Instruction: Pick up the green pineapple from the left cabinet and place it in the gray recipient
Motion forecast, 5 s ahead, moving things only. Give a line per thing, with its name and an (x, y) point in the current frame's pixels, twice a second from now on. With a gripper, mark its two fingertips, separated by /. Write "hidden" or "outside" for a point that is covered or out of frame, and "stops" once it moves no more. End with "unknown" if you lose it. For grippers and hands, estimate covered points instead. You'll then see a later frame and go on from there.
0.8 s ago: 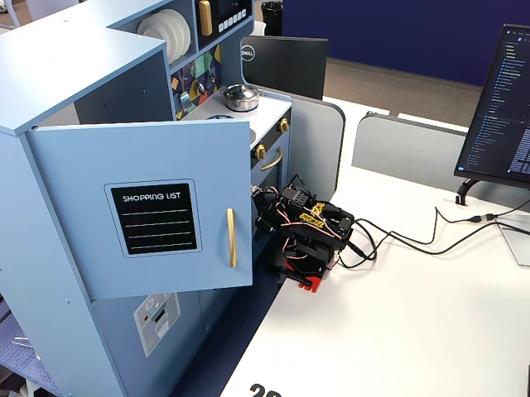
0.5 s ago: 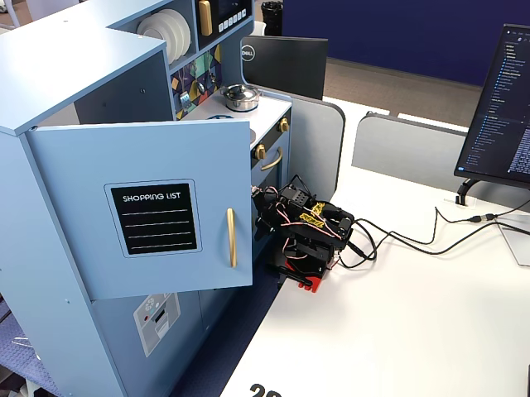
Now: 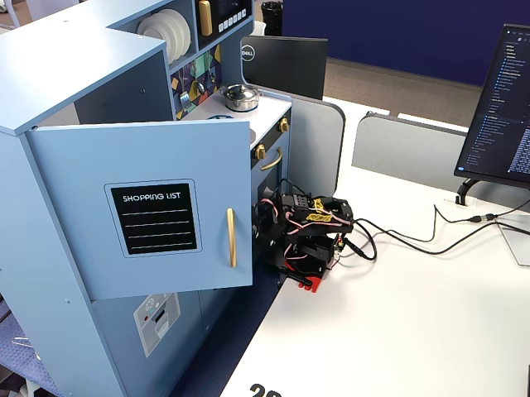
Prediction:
black robot gripper: (252, 266)/(248, 261) (219, 234)/(217, 220) (204, 232)/(202, 217) (189, 230)/(187, 214) (174, 227)/(173, 213) (185, 217)/(185, 208) (213, 191)/(213, 183) (207, 166)/(210, 156) (193, 162)/(199, 150) (199, 166)/(206, 153) (231, 198)/(232, 189)

